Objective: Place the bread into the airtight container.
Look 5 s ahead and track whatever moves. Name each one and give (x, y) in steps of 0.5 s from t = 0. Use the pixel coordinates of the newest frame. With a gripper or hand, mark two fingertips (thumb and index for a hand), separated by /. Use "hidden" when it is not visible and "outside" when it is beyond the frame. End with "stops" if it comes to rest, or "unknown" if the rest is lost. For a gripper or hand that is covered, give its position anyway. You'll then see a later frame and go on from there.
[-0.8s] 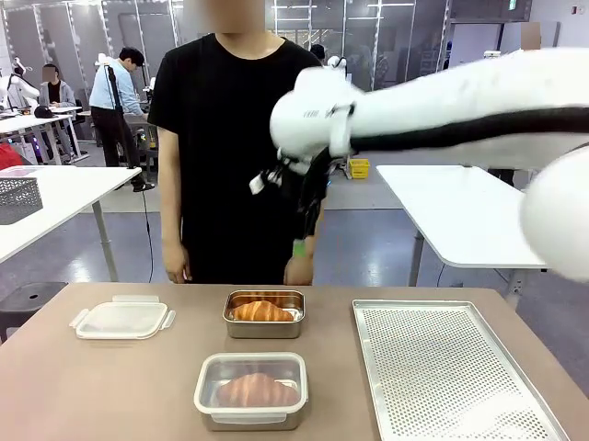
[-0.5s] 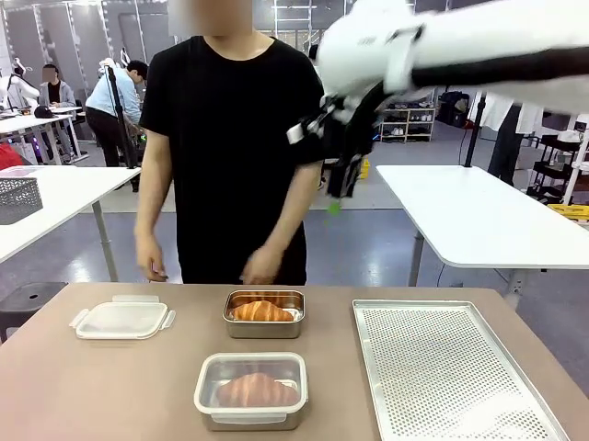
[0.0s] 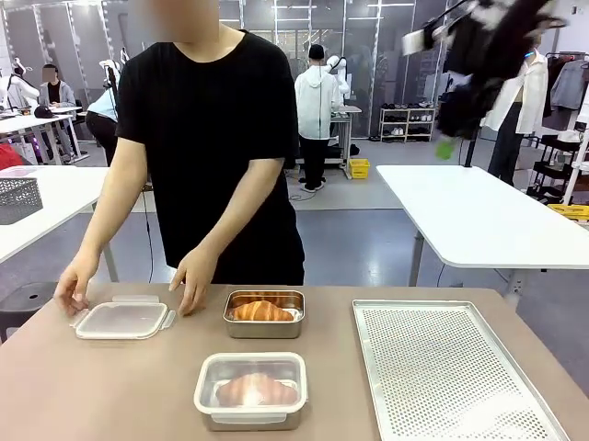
clear plastic lid with white rim: (122, 319) (168, 277) (212, 285) (255, 293) (264, 303) stops
human hand on the left: (78, 300)/(71, 313) (129, 268)/(126, 277) (170, 278)/(168, 286) (211, 288)/(209, 295) (221, 304)/(215, 309) (251, 289)/(246, 328) (253, 291)/(236, 329) (239, 310)/(236, 336) (234, 307)/(223, 334) (215, 288)/(207, 305) (212, 275)/(206, 283)
human hand on the right: (171, 289)/(182, 311) (209, 266)/(206, 274) (249, 279)/(253, 288) (289, 292)/(301, 301) (297, 304)/(310, 315) (279, 288)/(275, 328) (275, 294)/(278, 329) (287, 315)/(276, 327) (309, 299)/(317, 322) (326, 272)/(336, 286) (333, 263)/(339, 268)
robot's right gripper: (475, 136)/(449, 151) (561, 93)/(519, 101) (587, 88)/(542, 92) outside/(546, 85) stops

